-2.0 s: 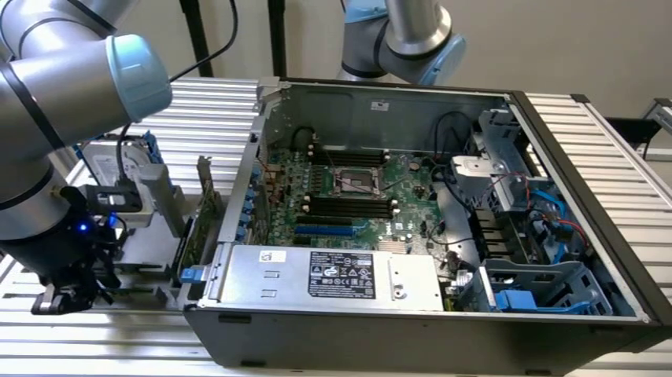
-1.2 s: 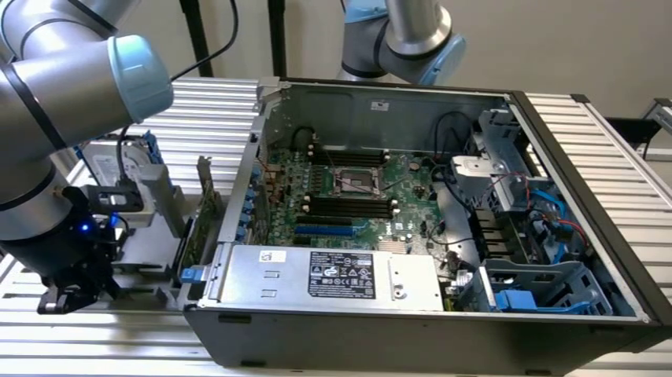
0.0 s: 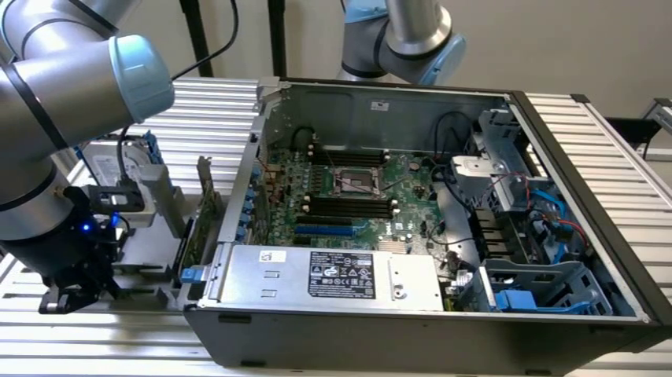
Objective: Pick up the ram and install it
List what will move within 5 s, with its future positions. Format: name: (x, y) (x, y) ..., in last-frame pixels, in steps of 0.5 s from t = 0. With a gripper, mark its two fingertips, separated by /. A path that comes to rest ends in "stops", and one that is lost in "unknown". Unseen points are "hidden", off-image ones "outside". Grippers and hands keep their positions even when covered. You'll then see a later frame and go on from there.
green RAM stick: (103, 294) (101, 293) (99, 292) (97, 290) (96, 289) (91, 282) (86, 275) (81, 268) (78, 259) (76, 248) (76, 236)
gripper: (109, 294)/(108, 297) (110, 294)/(108, 297) (110, 294)/(108, 296) (109, 293)/(108, 295) (107, 290)/(106, 293) (103, 285)/(102, 288) (97, 277)/(95, 280) (91, 268)/(90, 270) (90, 258)/(88, 260) (89, 247)/(88, 250) (88, 235)/(87, 238)

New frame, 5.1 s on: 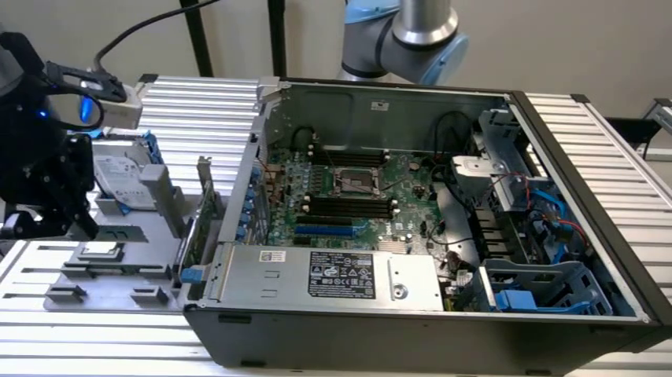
green RAM stick: (76, 234) (79, 220) (84, 207) (93, 192) (110, 184) (133, 181) (155, 177) (178, 173) (199, 170) (219, 166) (238, 163)
gripper: (88, 233)/(87, 235) (88, 219)/(87, 222) (94, 205)/(92, 208) (105, 189)/(103, 192) (124, 179)/(122, 182) (145, 175)/(144, 178) (168, 173)/(167, 176) (190, 171)/(189, 174) (211, 169)/(211, 172) (231, 166)/(231, 169) (250, 163)/(250, 165)

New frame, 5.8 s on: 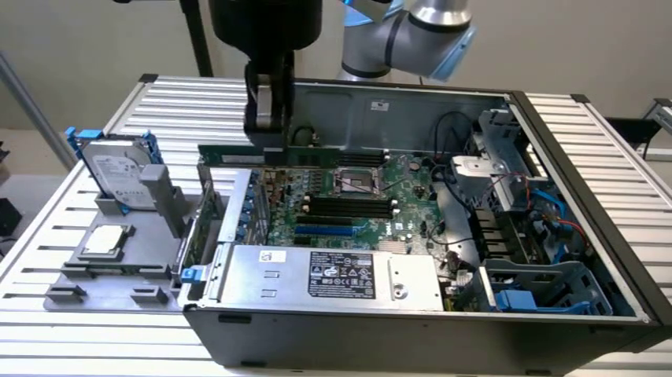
green RAM stick: (270, 157) (284, 152) (299, 147) (313, 142) (323, 137) (333, 133) (342, 129) (351, 127) (359, 128) (364, 132) (365, 135)
gripper: (278, 156)/(278, 159) (293, 152)/(293, 155) (308, 147)/(307, 150) (320, 142)/(320, 144) (331, 137)/(331, 139) (340, 132)/(340, 135) (348, 129)/(348, 132) (356, 128)/(356, 130) (365, 129)/(365, 131) (370, 133)/(370, 134) (370, 137)/(371, 138)

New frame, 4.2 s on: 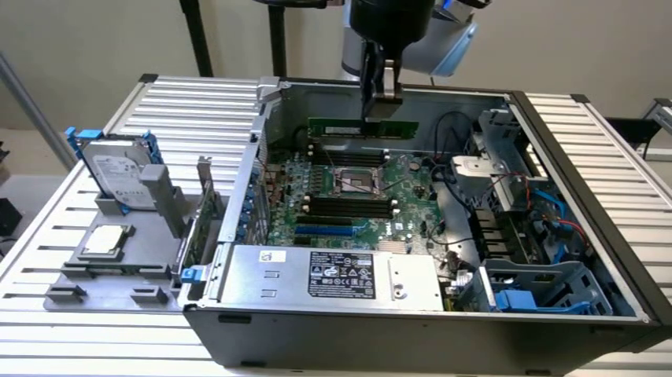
green RAM stick: (362, 129) (365, 134) (365, 135) (365, 135) (365, 135) (365, 135) (365, 135) (364, 139) (363, 145) (363, 149) (363, 154)
gripper: (367, 130)/(368, 132) (370, 134)/(370, 136) (370, 137)/(370, 139) (370, 136)/(370, 138) (370, 136)/(370, 138) (370, 136)/(370, 138) (370, 136)/(370, 138) (369, 141)/(369, 143) (368, 146)/(368, 148) (367, 152)/(367, 154) (366, 157)/(367, 159)

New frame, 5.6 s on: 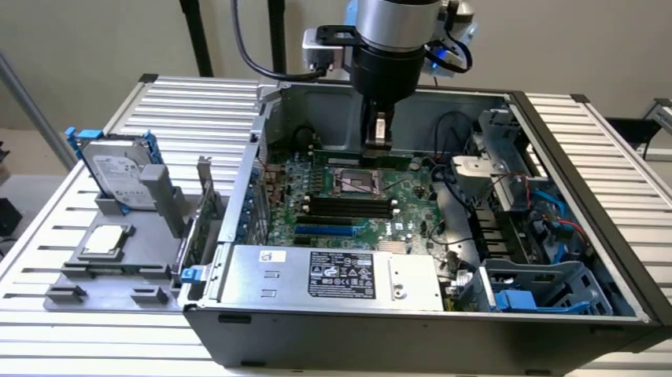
green RAM stick: (362, 160) (362, 165) (361, 170) (360, 175) (359, 179) (358, 184) (358, 188) (357, 193) (355, 195) stops
gripper: (366, 163)/(366, 165) (365, 168)/(365, 169) (364, 172)/(364, 174) (363, 177)/(363, 179) (362, 181)/(363, 183) (362, 186)/(362, 188) (361, 190)/(361, 192) (360, 194)/(360, 196) (359, 197)/(359, 199) stops

